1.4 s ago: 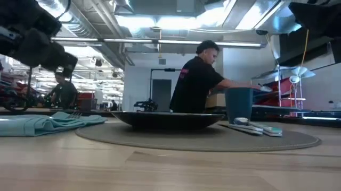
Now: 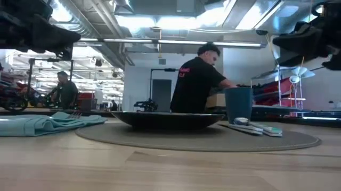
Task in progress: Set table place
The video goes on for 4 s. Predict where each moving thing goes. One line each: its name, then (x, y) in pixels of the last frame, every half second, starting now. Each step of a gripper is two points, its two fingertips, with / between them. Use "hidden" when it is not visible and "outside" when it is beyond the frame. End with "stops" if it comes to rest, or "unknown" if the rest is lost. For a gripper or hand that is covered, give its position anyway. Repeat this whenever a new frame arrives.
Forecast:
left gripper: (80, 37)/(80, 35) (95, 52)/(95, 50) stops
right gripper: (273, 42)/(273, 40) (264, 48)/(265, 46) (261, 58)/(261, 56) (261, 70)/(261, 67) (261, 72)/(261, 69) (264, 45)/(264, 43) (264, 49)/(264, 46) stops

